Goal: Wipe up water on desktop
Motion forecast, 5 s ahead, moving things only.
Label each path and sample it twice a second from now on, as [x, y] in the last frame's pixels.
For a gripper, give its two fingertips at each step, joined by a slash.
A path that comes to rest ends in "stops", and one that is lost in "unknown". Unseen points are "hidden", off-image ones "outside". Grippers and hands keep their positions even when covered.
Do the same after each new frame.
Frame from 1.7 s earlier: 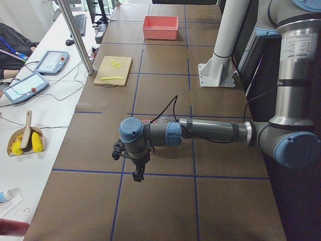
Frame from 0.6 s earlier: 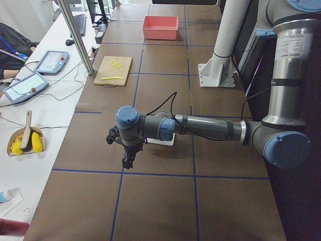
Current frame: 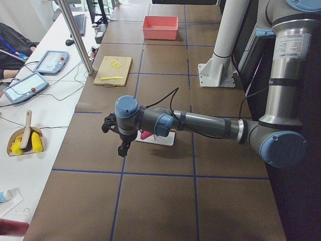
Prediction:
pink cloth: [153, 129] [153, 129] [153, 129] [153, 129] [153, 128] [153, 127] [150, 114] [146, 101] [149, 83] [152, 65] [155, 53]
robot's left gripper: [126, 154]/[134, 139] [136, 139]/[141, 125] [148, 130]/[152, 116] [152, 131]/[155, 119] [153, 129]/[155, 124] [154, 123]/[154, 123] [150, 115]/[150, 114] [144, 93]/[144, 93] [146, 67]/[146, 66] [152, 53]/[151, 52] [153, 46]/[153, 46]
robot's right gripper: [165, 3]/outside [165, 3]/outside [165, 3]/outside [165, 3]/outside [165, 3]/outside [165, 3]/outside [163, 2]/outside [160, 3]/outside [154, 10]/[148, 6] [149, 24]/[143, 20] [156, 36]/[148, 33]

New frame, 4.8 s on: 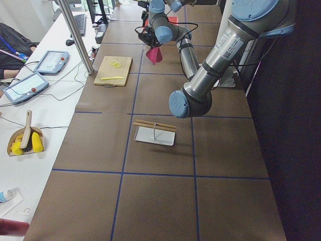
pink cloth: [154, 55] [155, 51] [157, 48] [157, 46] [157, 45] [157, 45] hidden hidden hidden hidden [154, 43]
robot's left gripper: [152, 48]/[152, 48] [154, 44]/[154, 43] [156, 39]/[156, 38] [157, 35]/[157, 34] [157, 33]/[157, 33] [157, 34]/[156, 34] [159, 41]/[153, 35] [156, 60]/[150, 49] [157, 76]/[157, 65] [149, 101]/[155, 90] [148, 135]/[152, 122]
robot's right gripper: [152, 31]/[144, 28] [160, 40]/[151, 37] [162, 44]/[153, 40] [163, 45]/[154, 42] [164, 47]/[155, 43] [161, 47]/[158, 46] [159, 46]/[159, 46] [157, 45]/[157, 45] [155, 42]/[154, 41] stops

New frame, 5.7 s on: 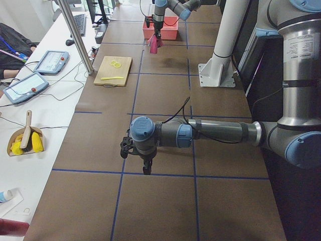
pink cloth: [154, 44] [157, 50] [160, 56] [161, 58] [161, 56] [161, 57] [161, 58] [158, 57] [154, 56] [154, 47] [155, 32]
robot's right gripper: [157, 42]/[157, 42] [162, 46]/[162, 46] [164, 52]/[164, 52] [164, 65]/[164, 65] [164, 56]/[164, 55] [165, 47]/[165, 46] [164, 59]/[164, 58] [162, 67]/[162, 67] [158, 59]/[158, 58] [153, 43]/[153, 43] [154, 29]/[154, 29]

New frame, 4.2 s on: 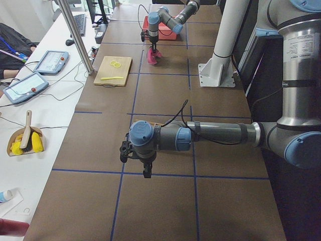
pink cloth: [153, 56] [154, 41] [156, 26] [157, 16] [160, 23] [160, 27] stops
robot's right gripper: [155, 54]/[155, 54] [153, 36]/[153, 36] [156, 24]/[156, 24] [161, 12]/[161, 11] [162, 11]/[162, 9] [162, 10]/[161, 5] [163, 6]/[162, 1] stops

